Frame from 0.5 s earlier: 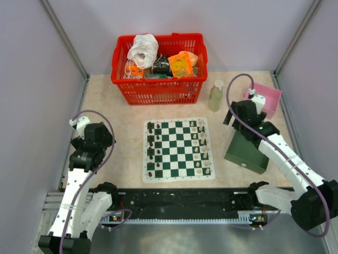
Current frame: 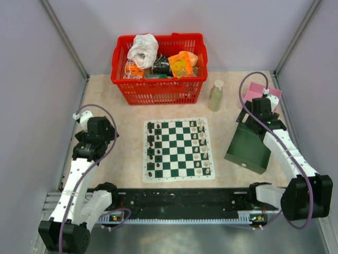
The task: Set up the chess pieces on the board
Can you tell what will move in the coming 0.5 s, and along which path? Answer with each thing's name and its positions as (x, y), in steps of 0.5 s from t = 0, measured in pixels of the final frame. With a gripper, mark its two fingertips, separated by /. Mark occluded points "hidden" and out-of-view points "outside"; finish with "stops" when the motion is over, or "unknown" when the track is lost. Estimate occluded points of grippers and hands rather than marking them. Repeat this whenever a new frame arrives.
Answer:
robot's left gripper: (94, 143)/(111, 132) (90, 139)/(104, 125)

